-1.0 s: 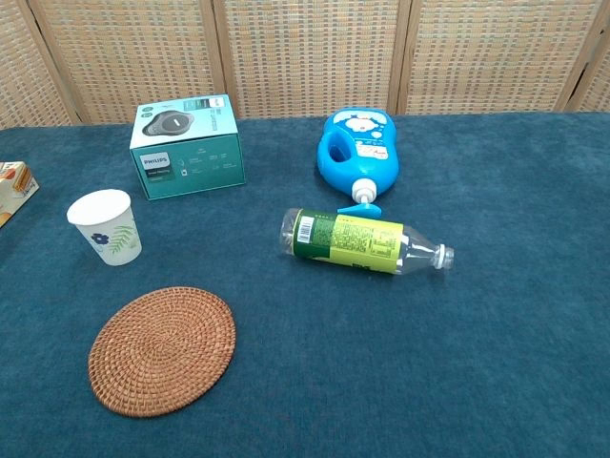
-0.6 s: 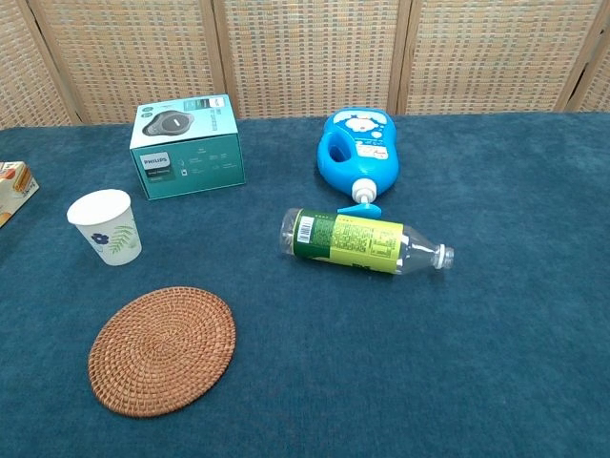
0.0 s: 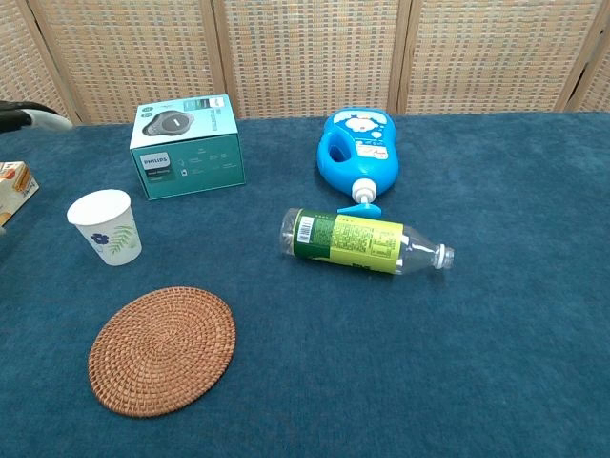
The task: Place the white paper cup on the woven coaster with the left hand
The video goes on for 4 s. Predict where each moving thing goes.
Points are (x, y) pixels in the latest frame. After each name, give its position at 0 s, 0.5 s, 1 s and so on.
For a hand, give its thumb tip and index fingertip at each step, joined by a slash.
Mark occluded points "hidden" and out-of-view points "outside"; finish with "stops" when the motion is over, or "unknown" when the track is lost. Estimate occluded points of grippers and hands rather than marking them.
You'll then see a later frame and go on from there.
white paper cup: (107, 226) (108, 225) (108, 216) (96, 185) (112, 239) (155, 309) stops
left robot hand: (3, 231)/(71, 125) (85, 245)/(139, 161) (103, 234)/(145, 169) (96, 204)/(131, 143) (101, 266)/(165, 192) (143, 340)/(209, 268) (129, 349)/(219, 247) outside outside

